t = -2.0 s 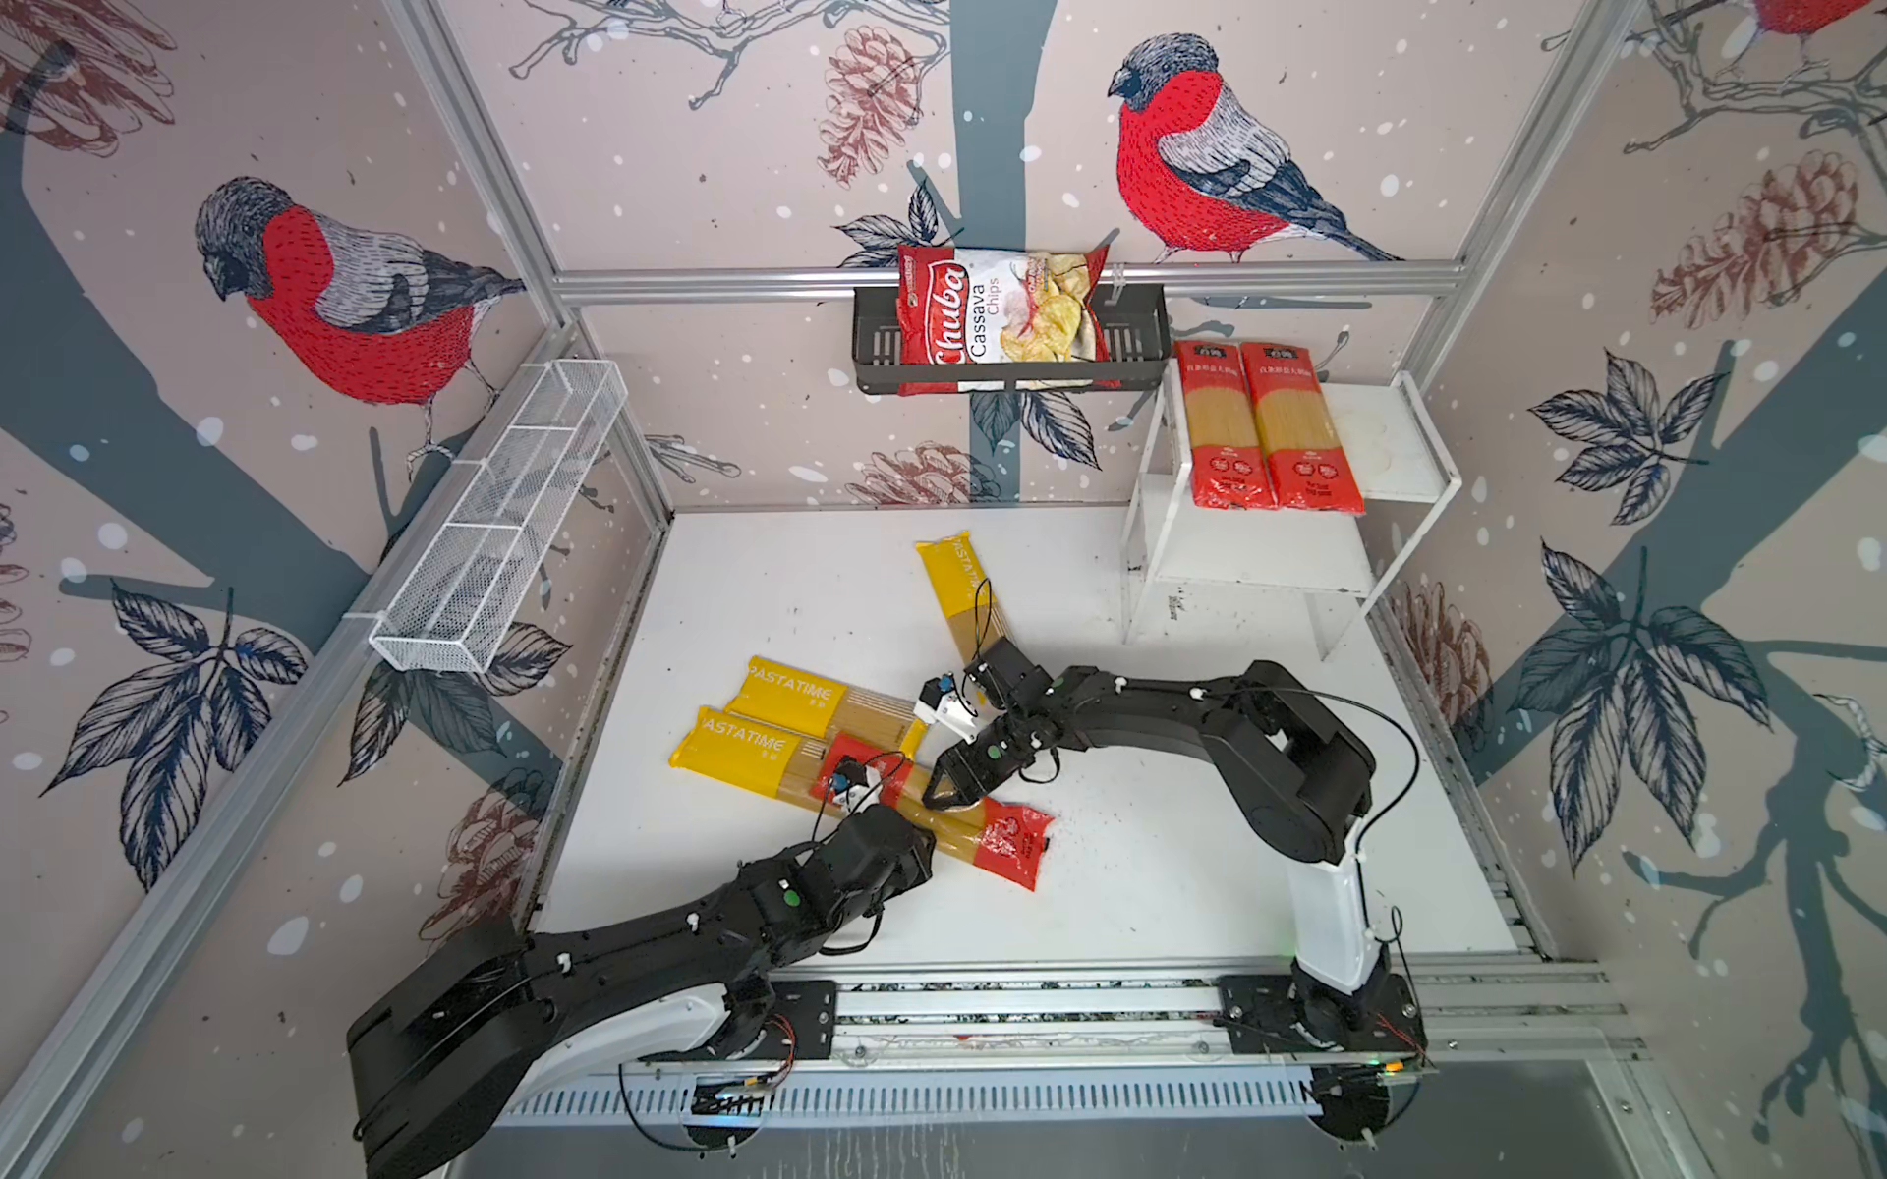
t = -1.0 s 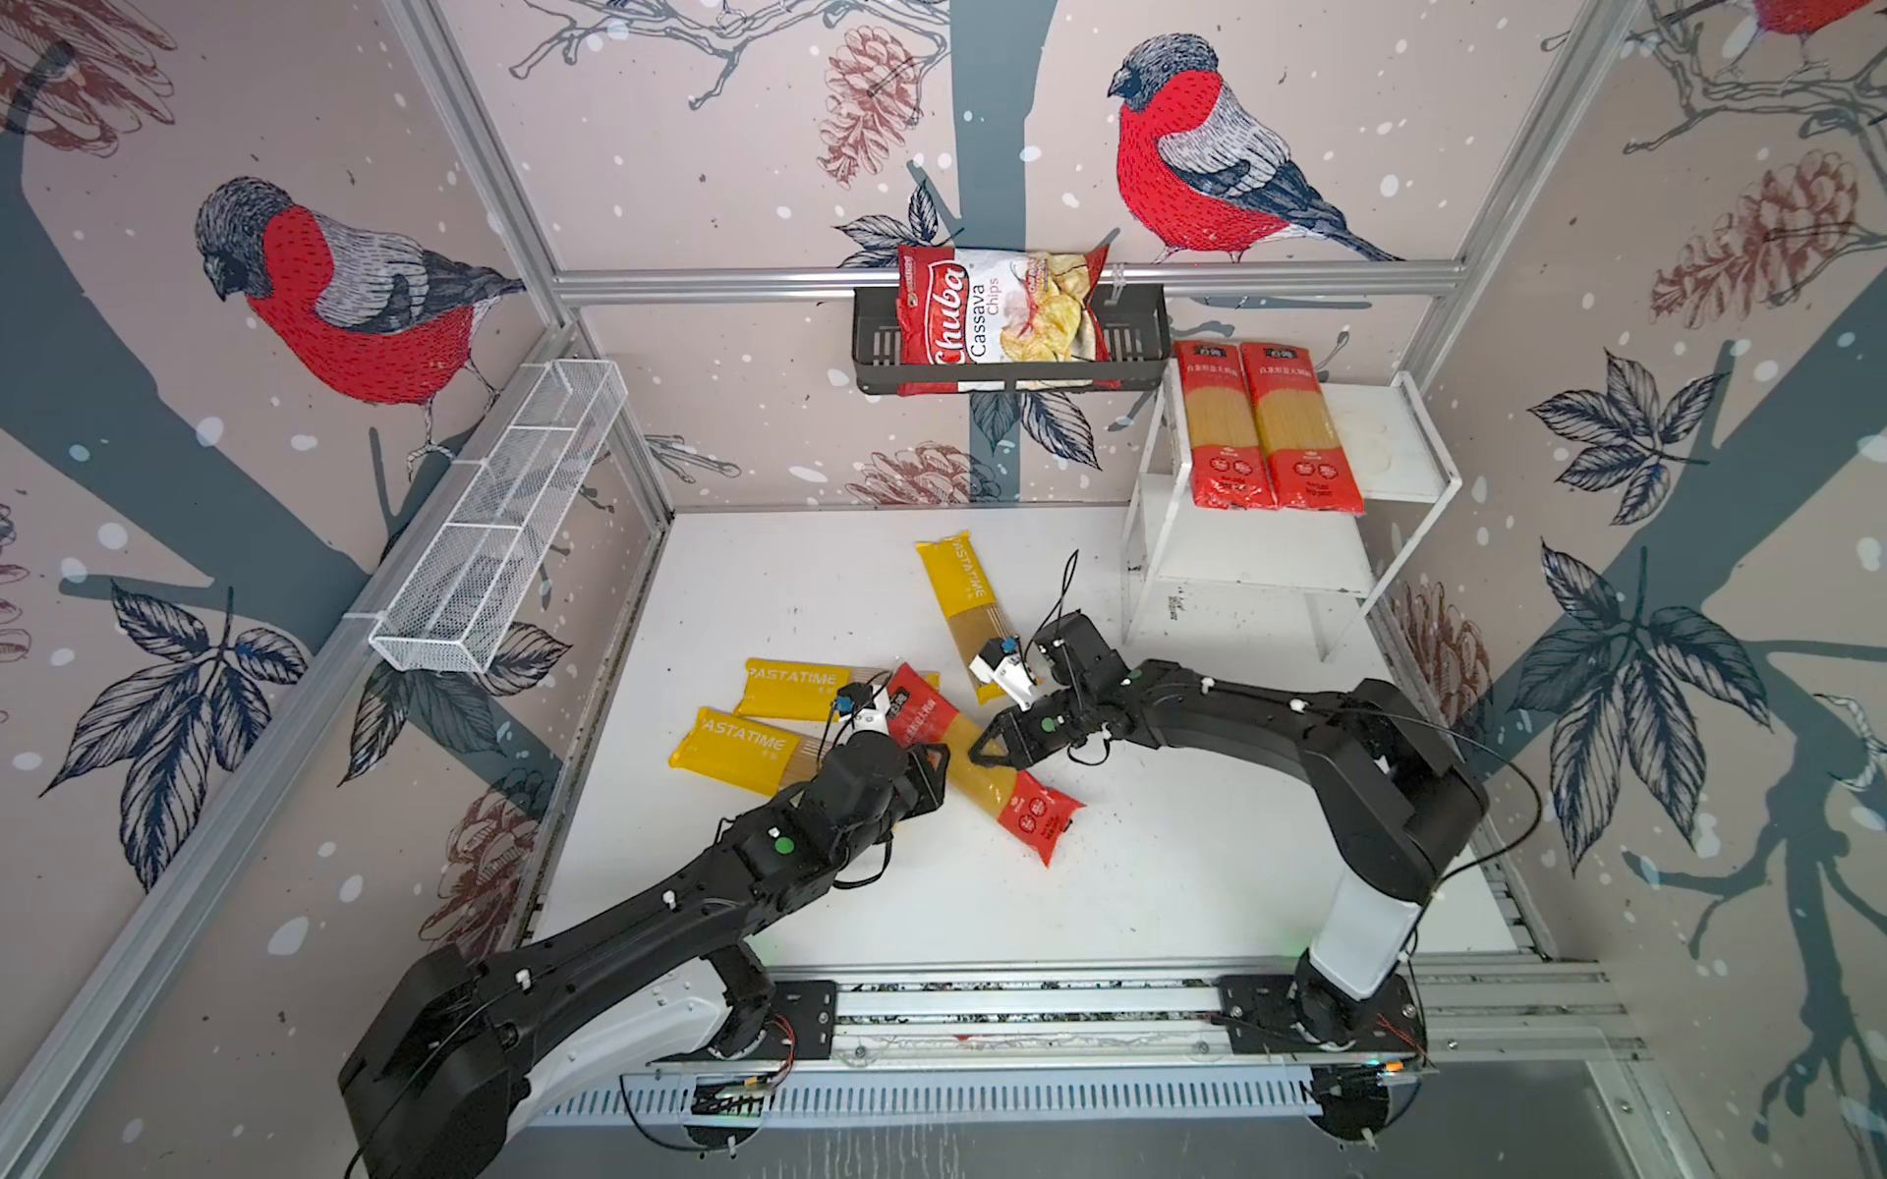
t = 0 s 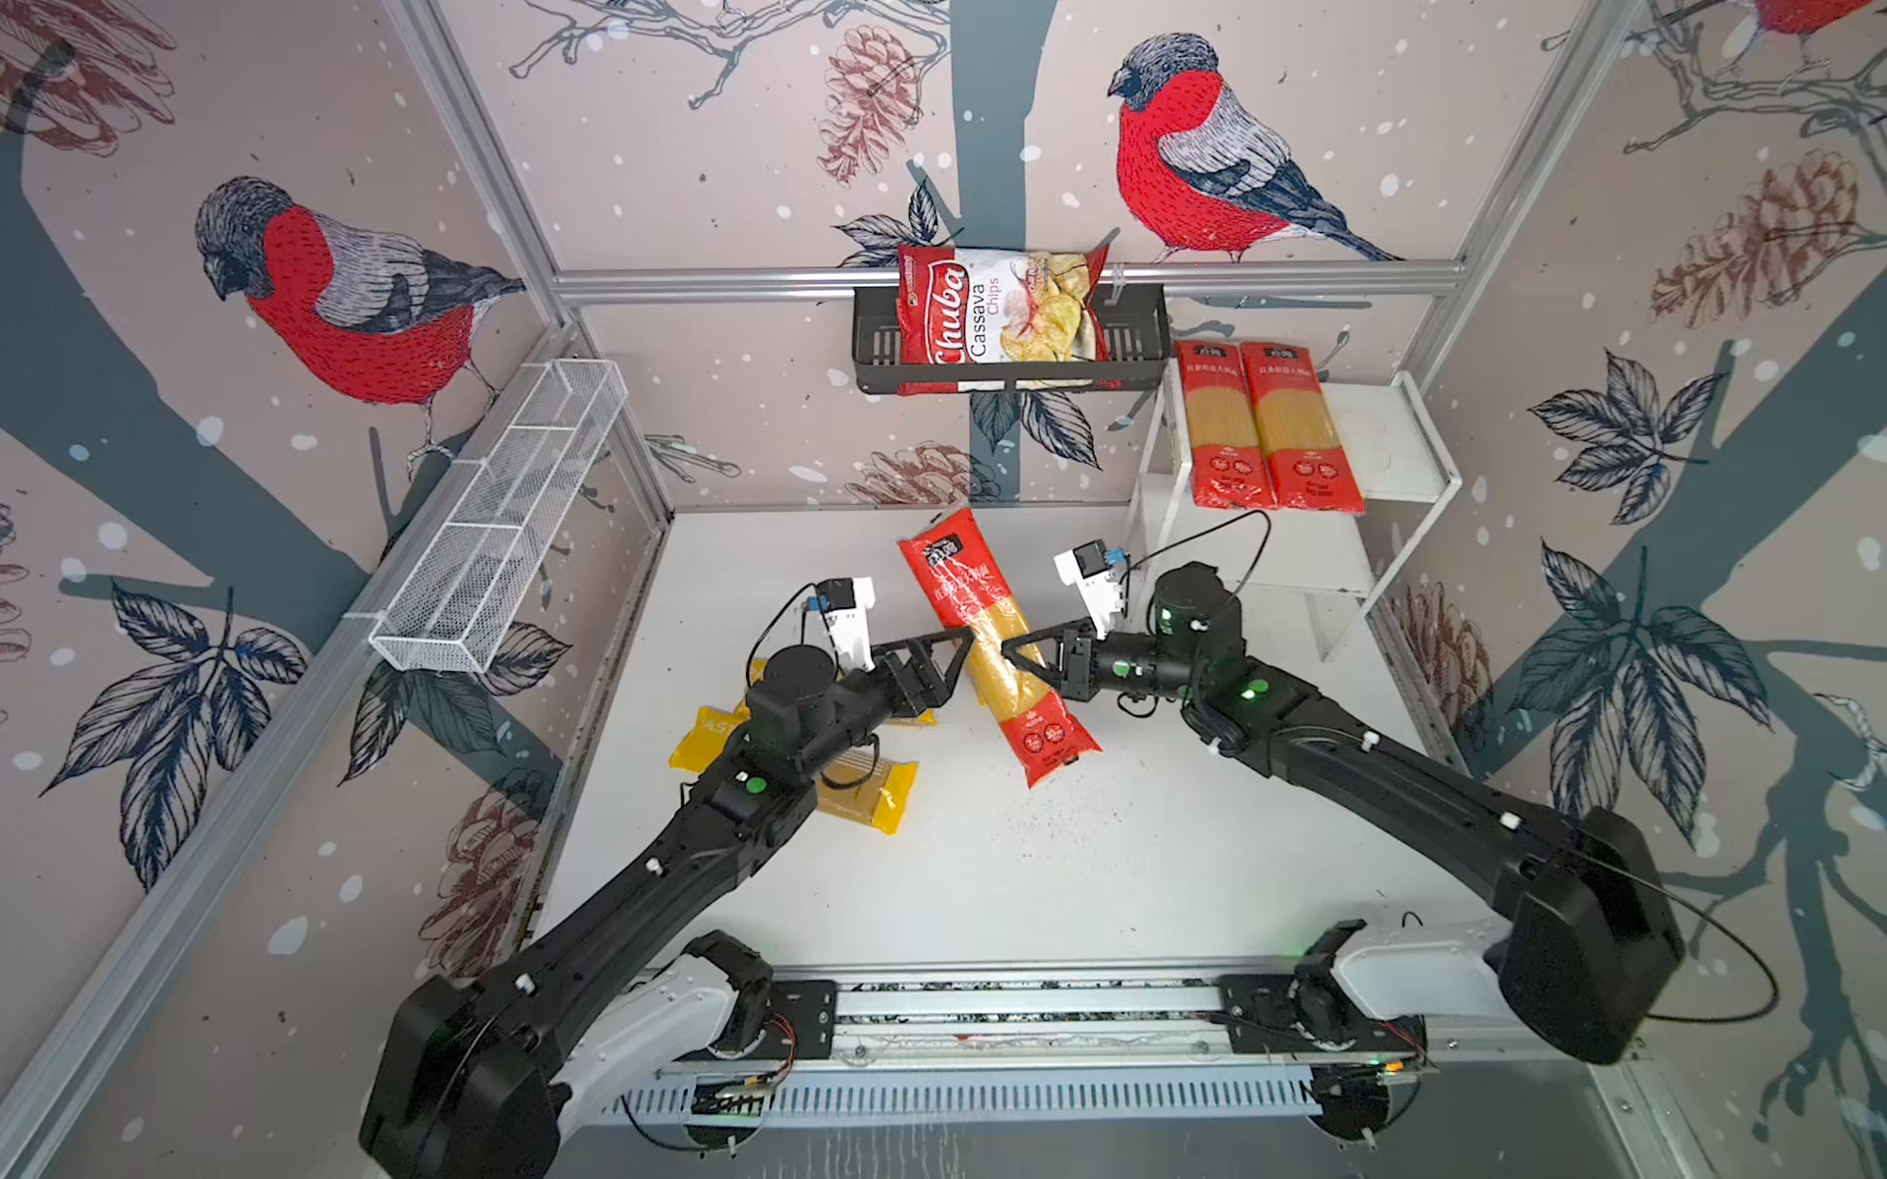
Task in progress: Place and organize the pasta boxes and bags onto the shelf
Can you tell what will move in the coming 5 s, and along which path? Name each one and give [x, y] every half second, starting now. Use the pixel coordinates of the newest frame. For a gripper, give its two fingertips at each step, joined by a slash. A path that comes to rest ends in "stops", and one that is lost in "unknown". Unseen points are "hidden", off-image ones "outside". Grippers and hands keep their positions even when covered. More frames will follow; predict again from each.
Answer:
red spaghetti bag: [1000, 648] [1020, 613] [1038, 598] [1059, 578] [1085, 526] [1090, 501] [1107, 514] [1103, 519] [1175, 483] [1255, 442] [1311, 428]
robot's left gripper: [926, 640]/[969, 633] [990, 586]/[1009, 588] [1014, 563]/[1024, 565] [1054, 547]/[1060, 548] [1081, 482]/[1087, 482] [1083, 457]/[1088, 455] [1093, 472]/[1097, 469] [1087, 477]/[1092, 474] [1091, 459]/[1104, 451] [1077, 495]/[1092, 487] [1044, 584]/[1064, 576]
robot's right gripper: [1003, 648]/[1006, 646] [1029, 619]/[1031, 617] [1047, 606]/[1049, 604] [1070, 593]/[1073, 592] [1092, 626]/[1108, 619] [1098, 643]/[1102, 639] [1130, 629]/[1122, 625] [1135, 622]/[1132, 620] [1190, 578]/[1188, 577] [1265, 519]/[1263, 522] [1401, 472]/[1398, 478]

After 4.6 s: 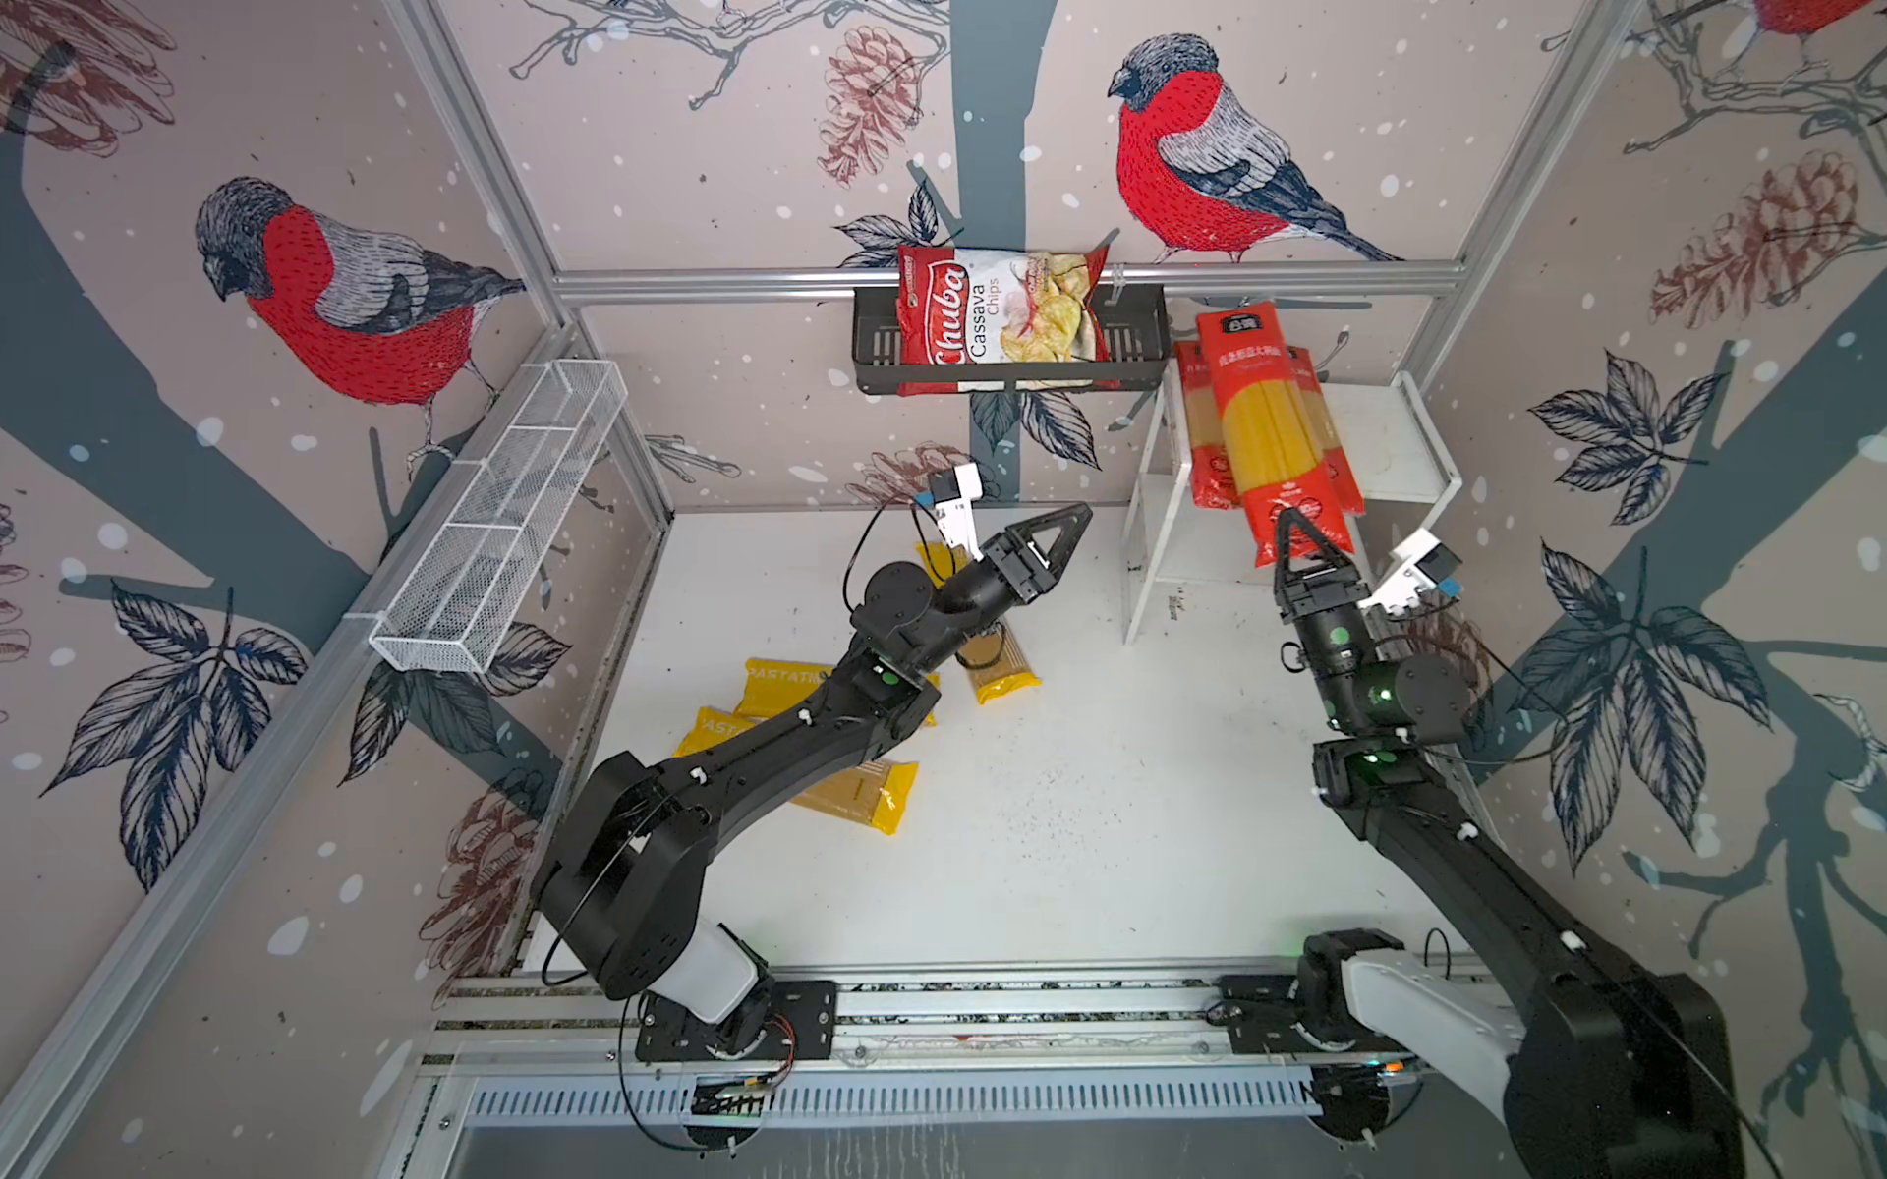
red spaghetti bag: [1271, 433] [1321, 426] [1371, 419] stops
robot's left gripper: [1071, 519]/[1087, 511] [1044, 596]/[1065, 587] [1053, 611]/[1075, 601] [1053, 616]/[1076, 607] [1050, 626]/[1072, 617] [1025, 635]/[1051, 628] [992, 690]/[1024, 682] [996, 730]/[1028, 721] [980, 727]/[1012, 716] [954, 716]/[987, 703] [958, 715]/[990, 702]
robot's right gripper: [1290, 509]/[1289, 512] [1413, 466]/[1410, 472] [1393, 458]/[1390, 465] [1395, 449]/[1384, 471] [1391, 471]/[1377, 503] [1305, 517]/[1305, 548] [1096, 668]/[1120, 687] [1014, 683]/[1042, 691] [974, 632]/[1007, 634] [984, 658]/[1017, 659] [983, 672]/[1014, 673]

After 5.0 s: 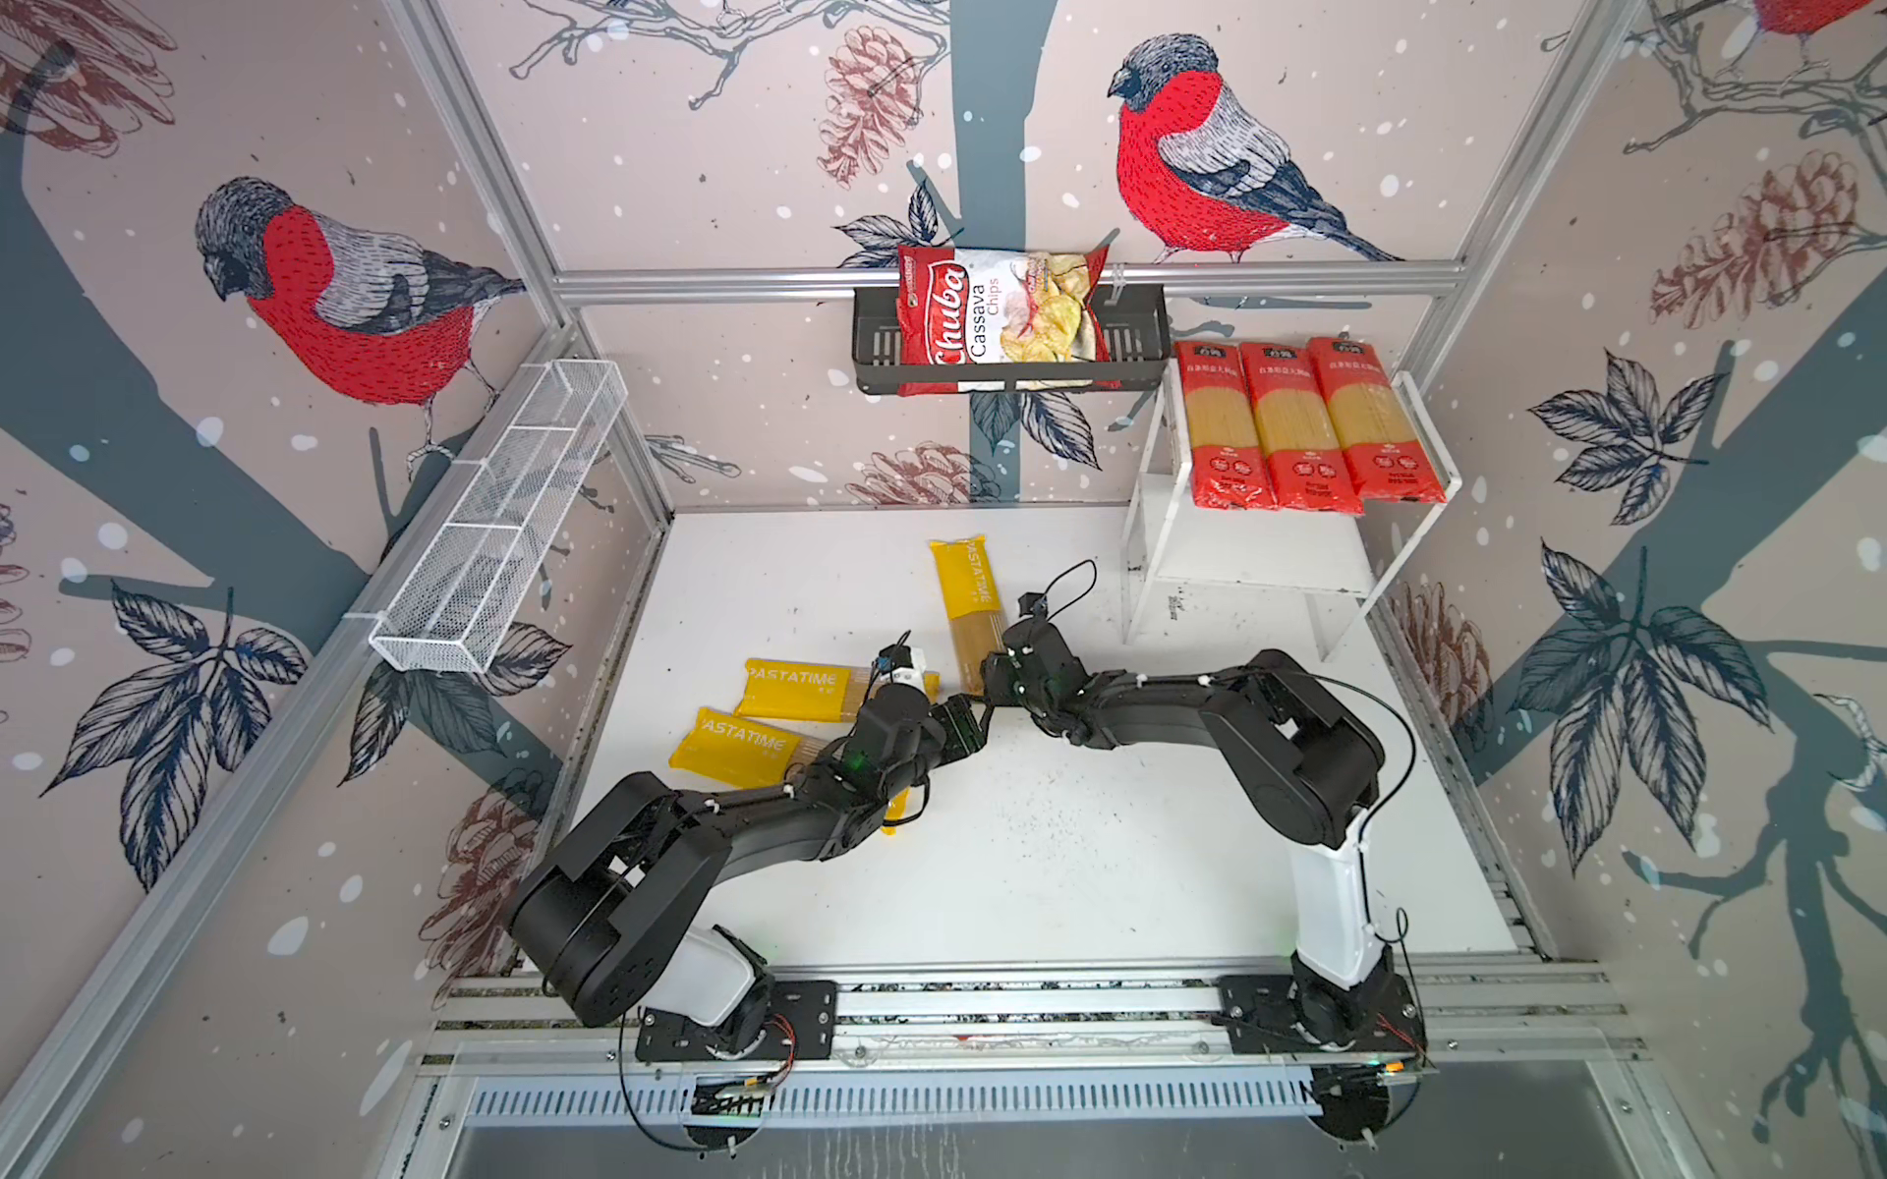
yellow spaghetti bag: [976, 619] [982, 634] [988, 648] [988, 648] [988, 648] [986, 654] [990, 689] [1002, 743] [1011, 778] stops
robot's left gripper: [958, 715]/[990, 702] [947, 704]/[980, 690] [942, 712]/[975, 699] [947, 717]/[981, 704] [947, 715]/[981, 701] [939, 724]/[972, 710] [953, 750]/[985, 737] [958, 778]/[990, 767] [962, 777]/[996, 768] stops
robot's right gripper: [983, 672]/[1014, 673] [1000, 709]/[1031, 709] [1018, 792]/[1051, 785] [1023, 671]/[1057, 671] [994, 651]/[1029, 650] [994, 697]/[1026, 696] [1001, 747]/[1033, 744] [1017, 814]/[1050, 809] [1064, 791]/[1101, 789] [1081, 771]/[1119, 781] [1040, 786]/[1074, 794]

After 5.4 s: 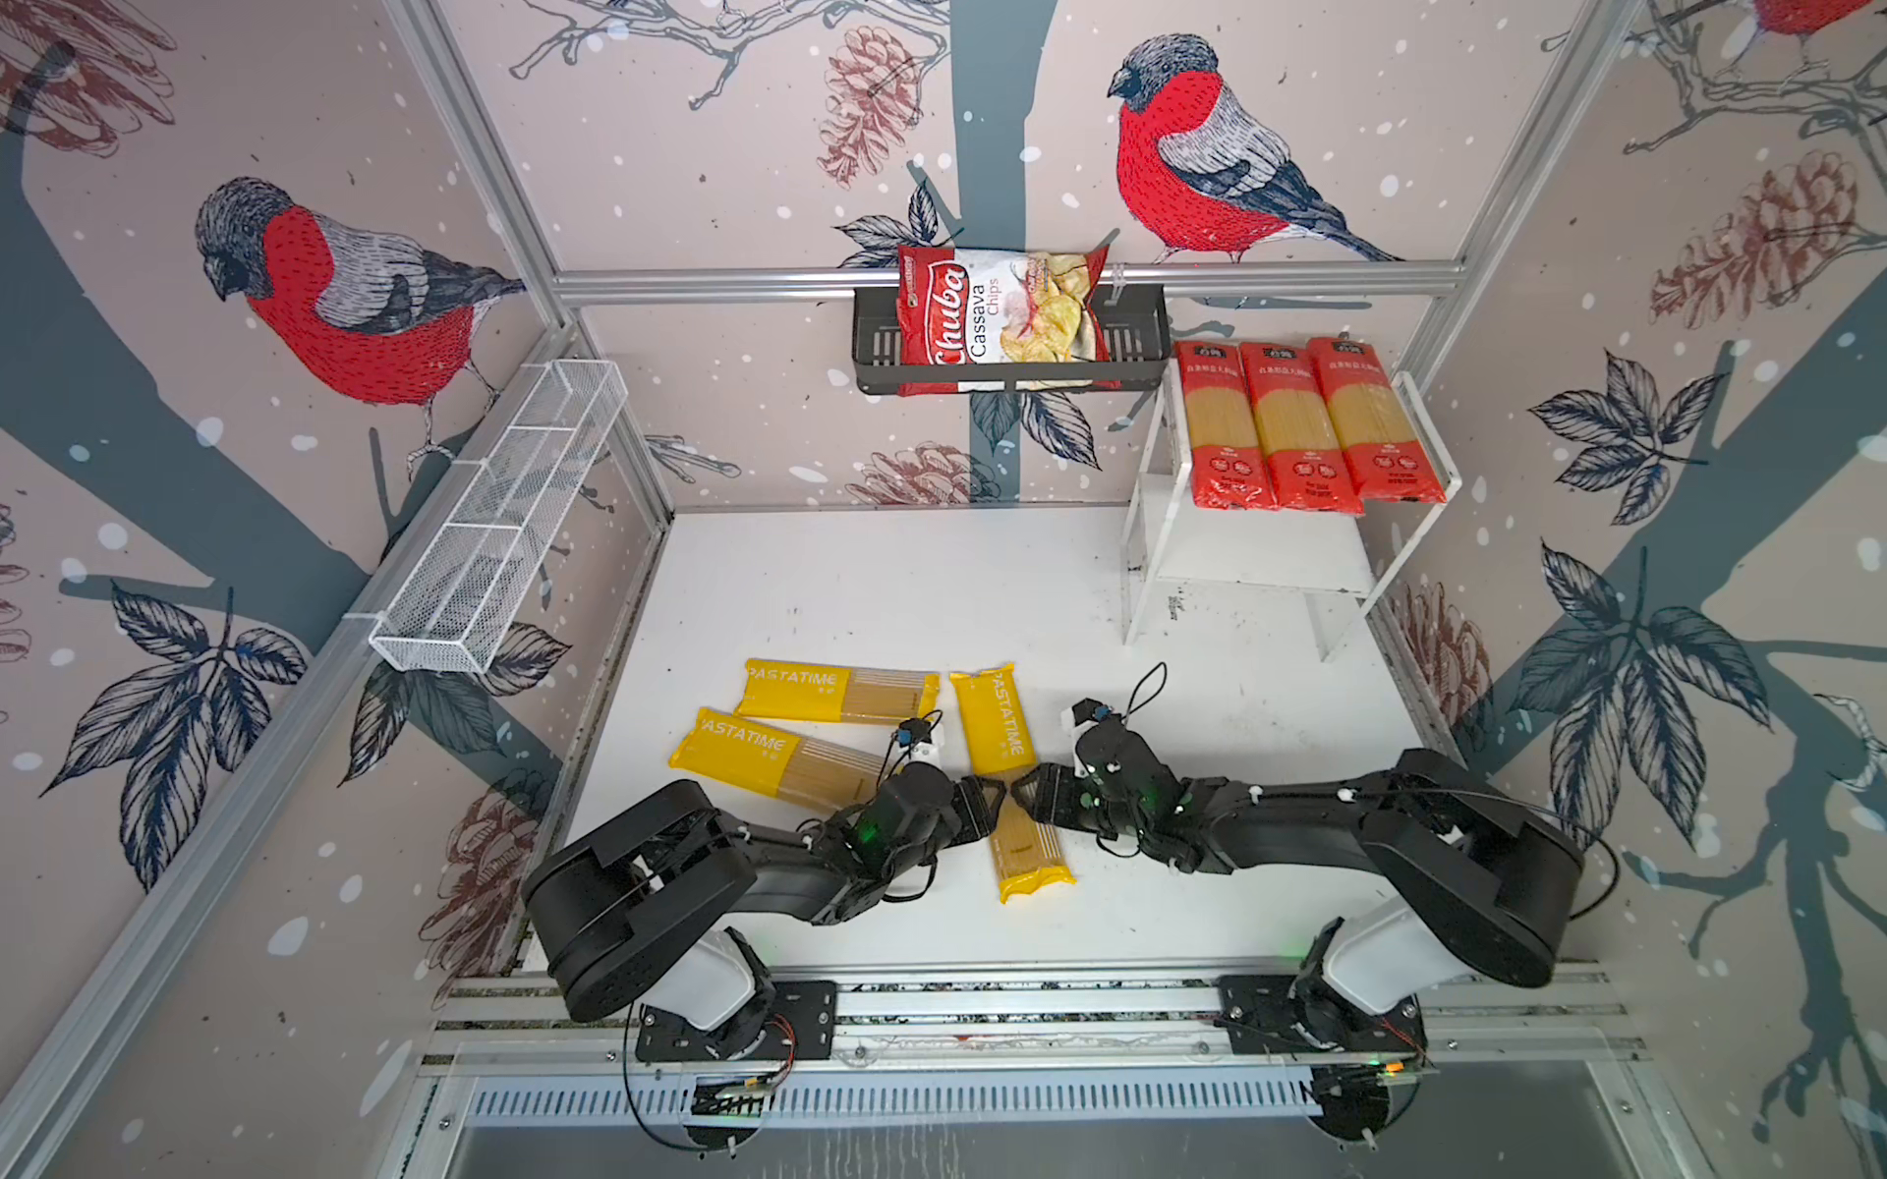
yellow spaghetti bag: [1011, 778] [1005, 778] [1002, 778] [1002, 781] [1002, 781] [1004, 777] [1010, 775] [1019, 769] [1028, 760] [1037, 764] [1030, 740]
robot's left gripper: [973, 796]/[1003, 788] [978, 800]/[994, 796] [983, 795]/[997, 792] [990, 777]/[1012, 773] [964, 789]/[996, 782] [983, 799]/[998, 795] [991, 796]/[1003, 793] [992, 769]/[1015, 765] [967, 758]/[994, 752] [976, 762]/[1005, 756] [984, 712]/[1018, 708]
robot's right gripper: [1013, 789]/[1044, 796] [1009, 786]/[1035, 795] [1012, 789]/[1024, 793] [1017, 771]/[1023, 773] [1018, 774]/[1047, 784] [994, 775]/[1019, 784] [1013, 775]/[1019, 778] [1019, 765]/[1023, 766] [1030, 759]/[1033, 760] [1037, 757]/[1041, 758] [1041, 721]/[1043, 721]

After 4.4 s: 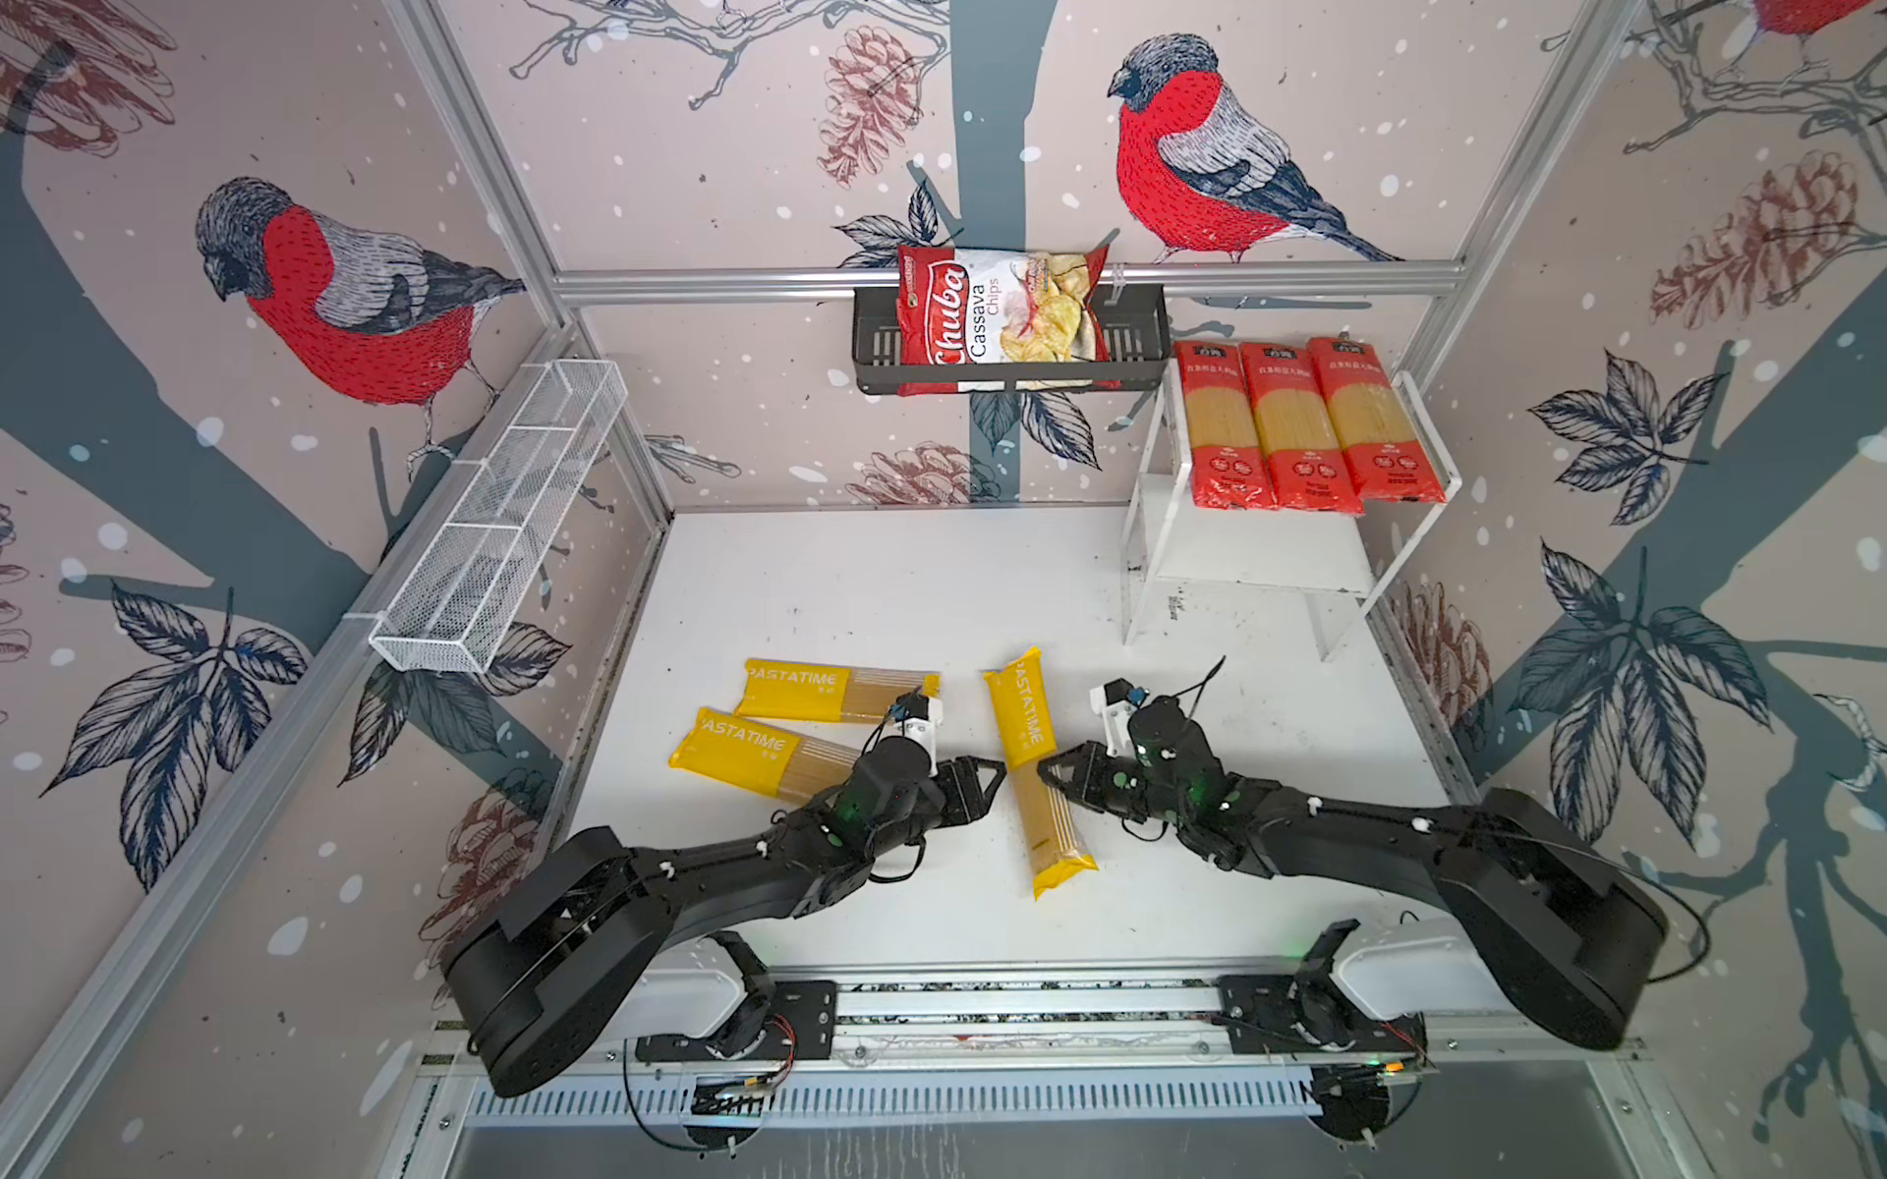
yellow spaghetti bag: [1038, 769] [1032, 745] [1026, 720] [1017, 704] [1007, 700] [988, 663] [1007, 643] [1045, 654] [1056, 651] [1067, 669] [1141, 687]
robot's left gripper: [976, 773]/[1004, 768] [979, 722]/[1013, 717] [1019, 686]/[1042, 690] [1025, 679]/[1034, 681] [1016, 672]/[1025, 674] [993, 636]/[1000, 635] [1013, 616]/[1019, 612] [1049, 635]/[1053, 629] [1057, 622]/[1062, 617] [1080, 648]/[1091, 648] [1154, 672]/[1166, 675]
robot's right gripper: [1038, 766]/[1042, 768] [1040, 724]/[1042, 725] [1034, 725]/[1036, 724] [1031, 719]/[1032, 718] [1021, 712]/[1029, 709] [1025, 728]/[1043, 725] [1044, 727]/[1052, 730] [1077, 729]/[1077, 731] [1090, 720]/[1095, 731] [1167, 713]/[1179, 739] [1167, 722]/[1184, 746]

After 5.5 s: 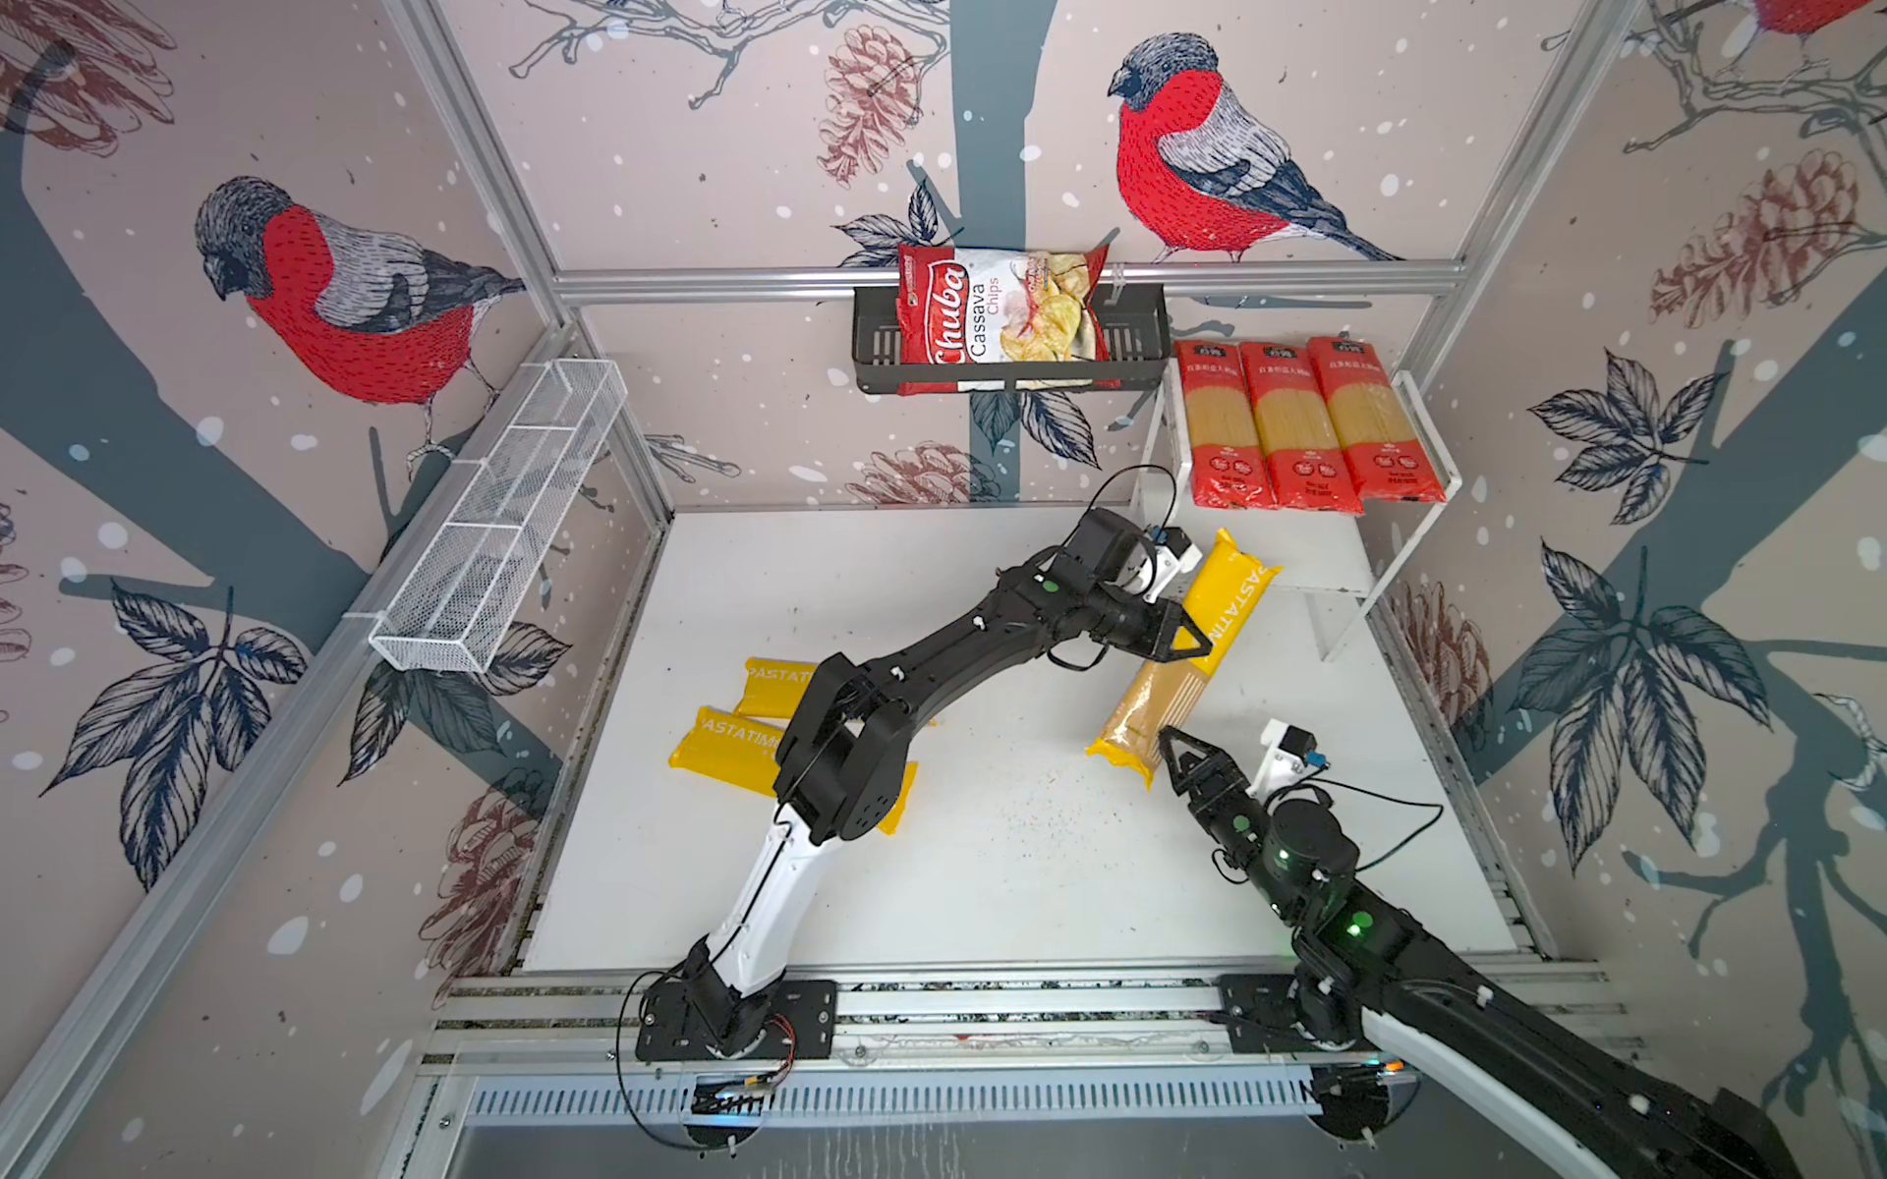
yellow spaghetti bag: [1185, 657] [1207, 625] [1202, 619] [1200, 621] [1203, 631] [1221, 616] [1303, 584] [1320, 570] [1319, 575] [1324, 556] [1327, 545]
robot's left gripper: [1201, 646]/[1211, 648] [1221, 613]/[1230, 611] [1213, 599]/[1221, 594] [1201, 599]/[1208, 593] [1203, 607]/[1211, 600] [1184, 601]/[1205, 581] [1136, 652]/[1156, 637] [1094, 700]/[1115, 686] stops
robot's right gripper: [1165, 731]/[1182, 755] [1179, 720]/[1190, 742] [1210, 697]/[1213, 722] [1211, 694]/[1211, 724] [1213, 685]/[1212, 705] [1241, 669]/[1240, 677] [1319, 632]/[1318, 642] [1330, 605]/[1327, 636] [1326, 643]/[1325, 656] [1350, 605]/[1349, 615] [1346, 601]/[1341, 632]

